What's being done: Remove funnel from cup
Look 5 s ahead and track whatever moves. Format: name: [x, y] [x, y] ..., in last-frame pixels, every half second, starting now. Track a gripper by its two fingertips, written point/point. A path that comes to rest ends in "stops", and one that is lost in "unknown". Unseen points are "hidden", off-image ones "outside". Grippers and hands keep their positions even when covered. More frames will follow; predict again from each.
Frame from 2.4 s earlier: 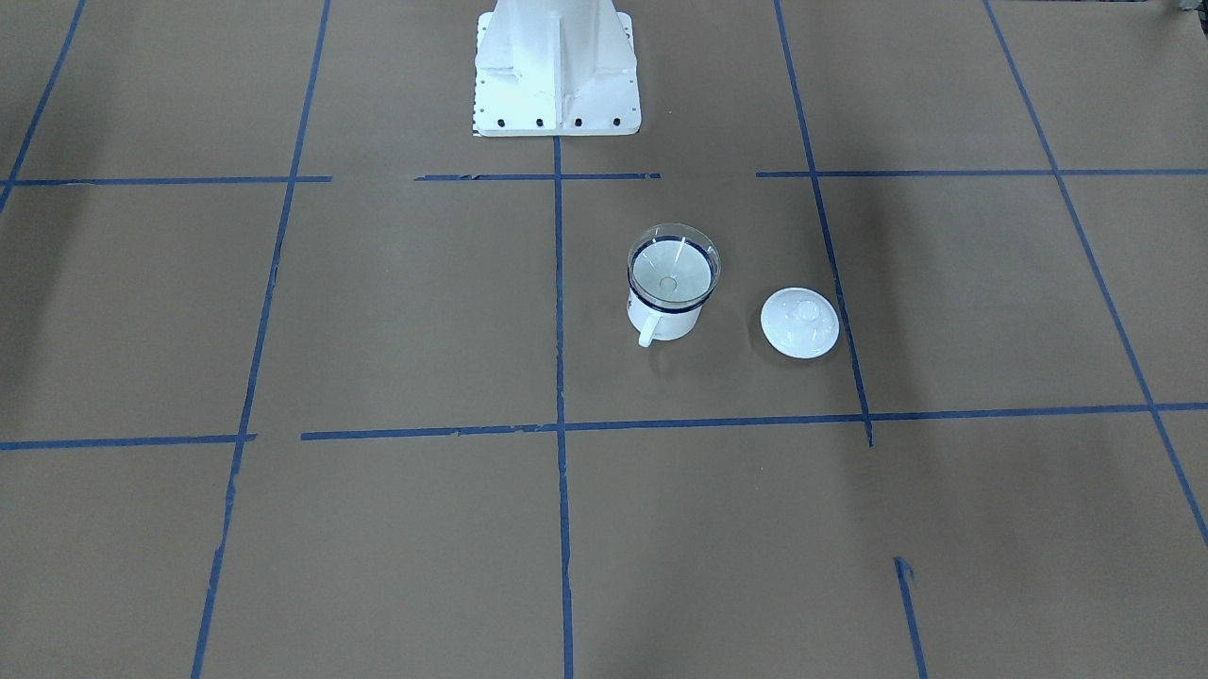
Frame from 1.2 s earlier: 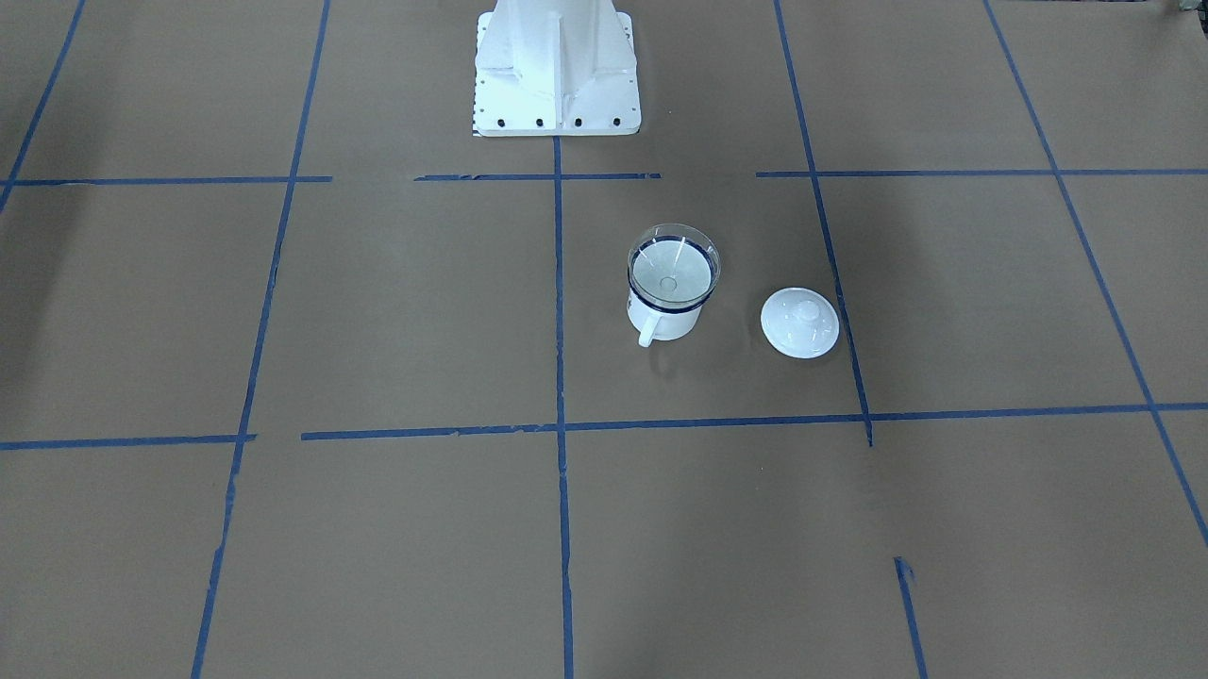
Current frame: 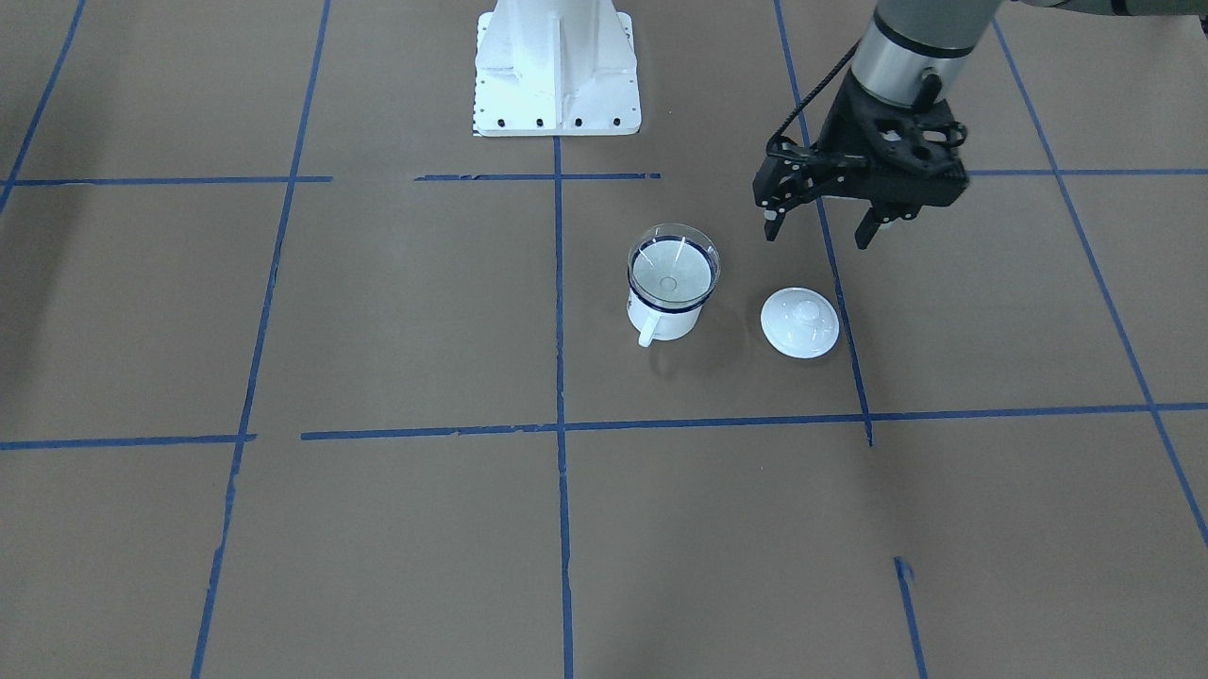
clear funnel: [674, 270] [674, 270] [674, 270] [674, 270] [674, 271] [679, 264] [696, 234] [735, 214] [773, 266] [799, 376] [824, 481]
robot's left gripper: [858, 247]/[775, 239] [748, 258]/[671, 257] [691, 275]/[619, 276] [663, 270]/[604, 269] [640, 270]/[618, 269] [641, 269]/[631, 269] [644, 243]/[641, 243] [696, 207]/[693, 207] [726, 265]/[722, 265] [774, 397]/[771, 398] [811, 477]/[810, 478]

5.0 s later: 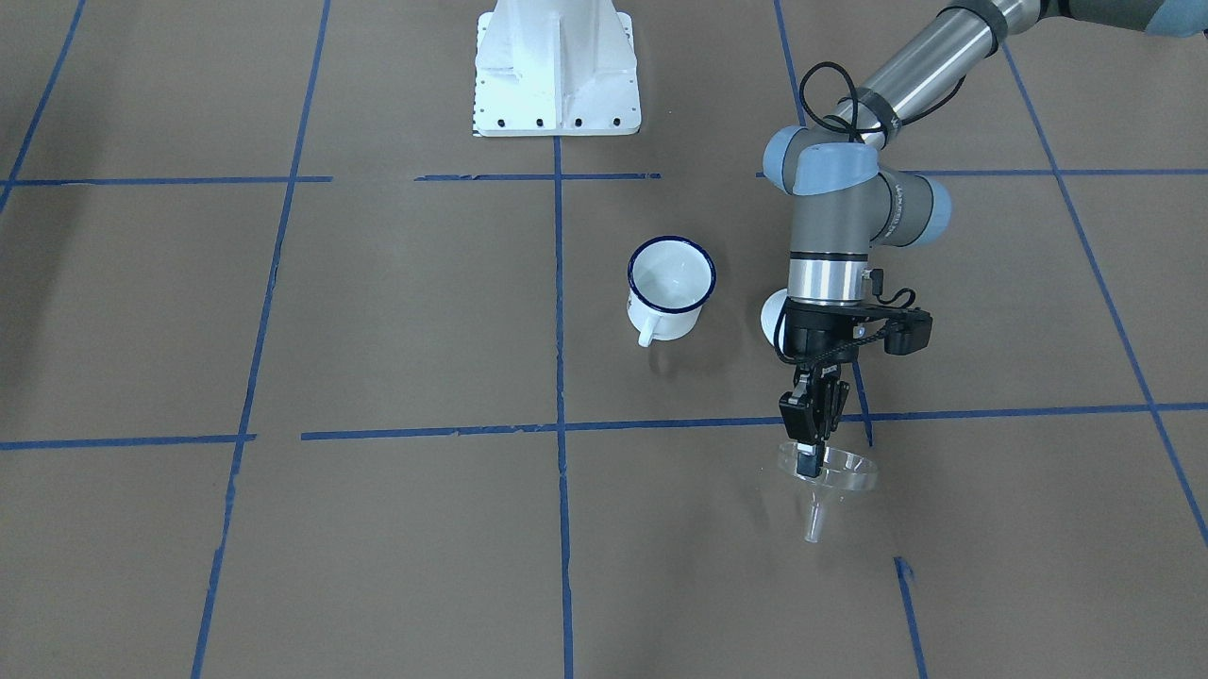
robot's left gripper: [812, 477]/[811, 478] [797, 474]/[796, 474] [801, 471]/[787, 480] [817, 449]/[784, 465] [846, 334]/[793, 348] [855, 296]/[789, 304] [842, 316]/[779, 325] [838, 321]/[784, 329] [834, 319]/[785, 327] [831, 315]/[787, 322] [820, 309]/[785, 314]

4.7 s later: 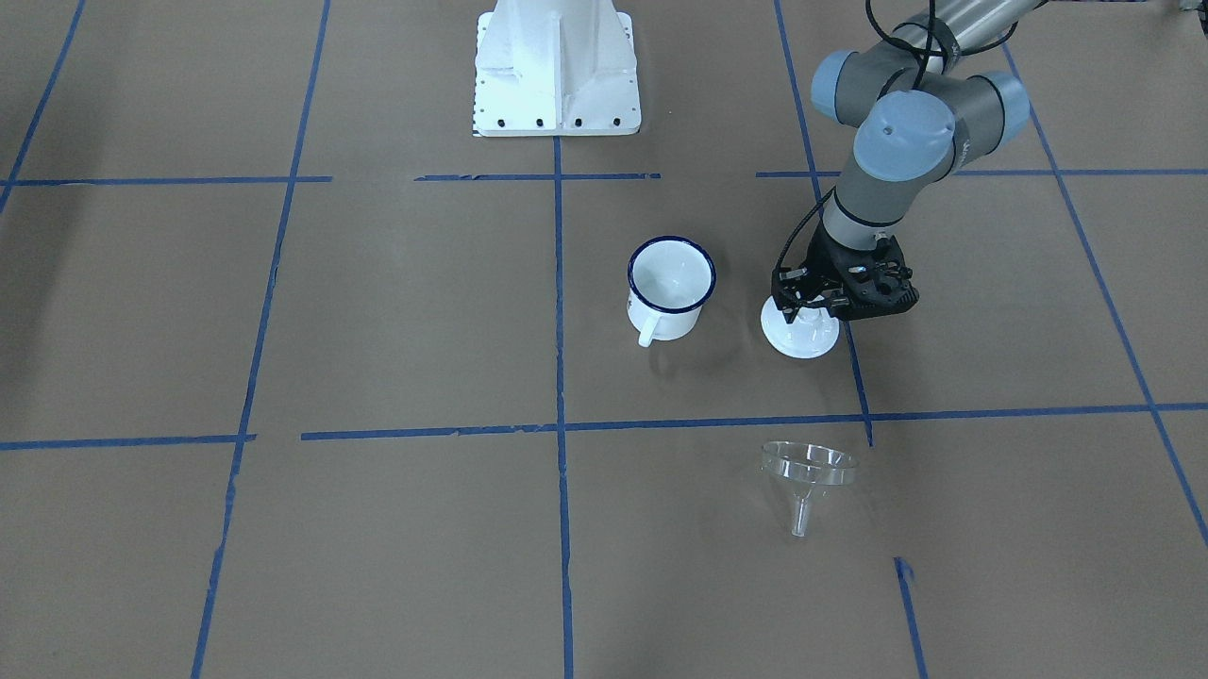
white round lid: [800, 323] [800, 323] [799, 323] [798, 323] [797, 323] [797, 323] [797, 323] [797, 323] [800, 322] [805, 321] [837, 282]
robot's left gripper: [829, 314]/[788, 320] [817, 309]/[786, 313] [815, 307]/[785, 311] [815, 307]/[785, 311] [815, 309]/[784, 313] [815, 310]/[786, 314] [816, 311]/[787, 315] [819, 313]/[790, 317] [818, 315]/[792, 318] [821, 313]/[798, 317] [872, 271]/[846, 278]

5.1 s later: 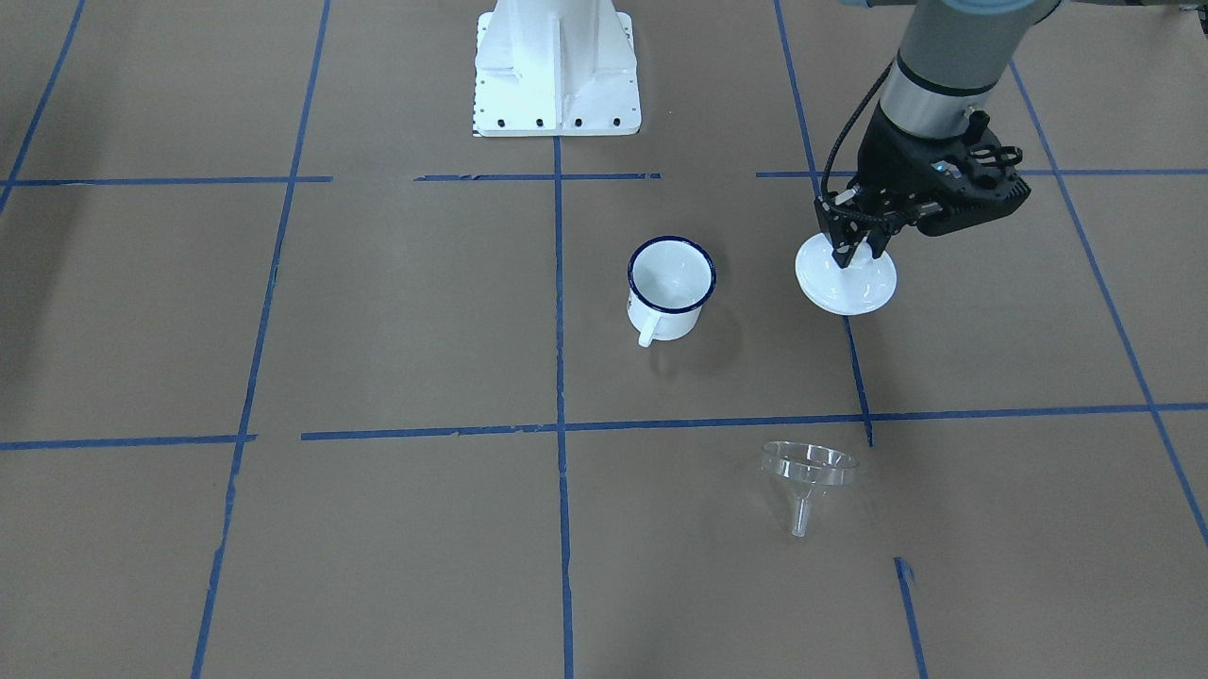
white round lid: [846, 272] [766, 267] [687, 263] [670, 262] stops
robot's left gripper: [869, 258]/[842, 266] [757, 244]/[730, 253] [689, 249]/[664, 257] [686, 249]/[661, 257] [687, 250]/[662, 258] [687, 250]/[662, 258] [687, 251]/[662, 258] [687, 251]/[662, 258] [687, 252]/[663, 259] [688, 256]/[663, 263] [699, 253]/[656, 266]

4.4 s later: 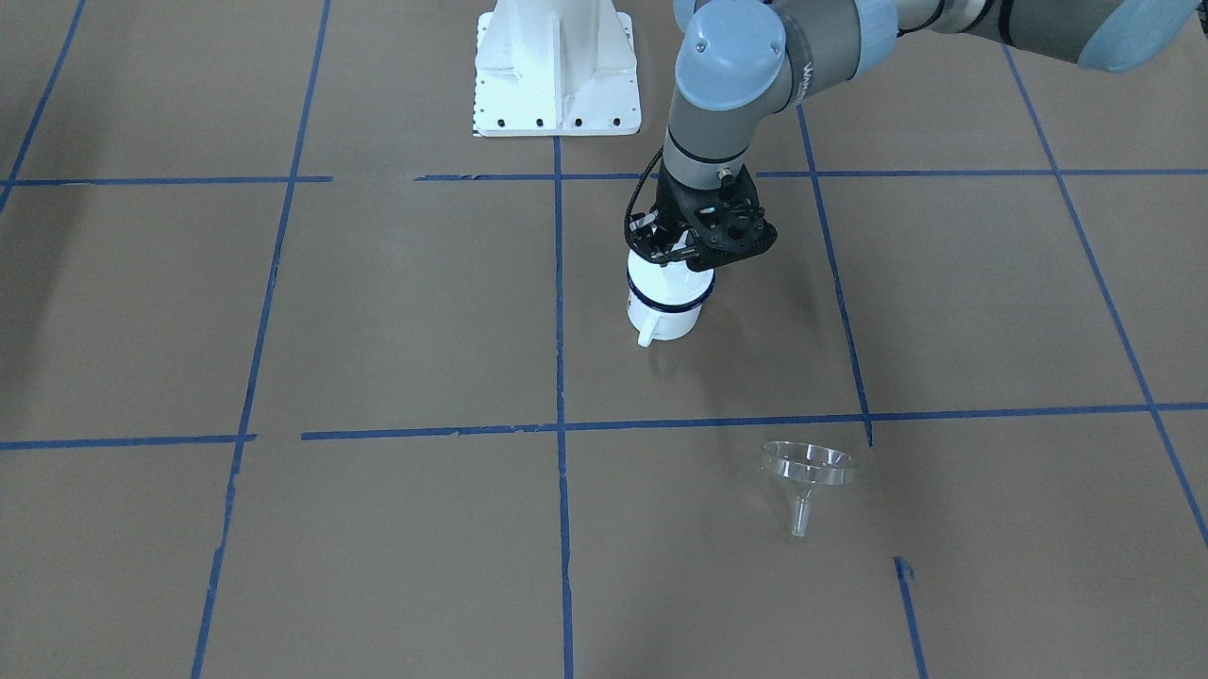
robot's left gripper: [688, 256]/[663, 263] [696, 255]/[659, 265] [714, 247]/[648, 266] [790, 247]/[718, 260] [1042, 296]/[950, 292] outside outside outside stops

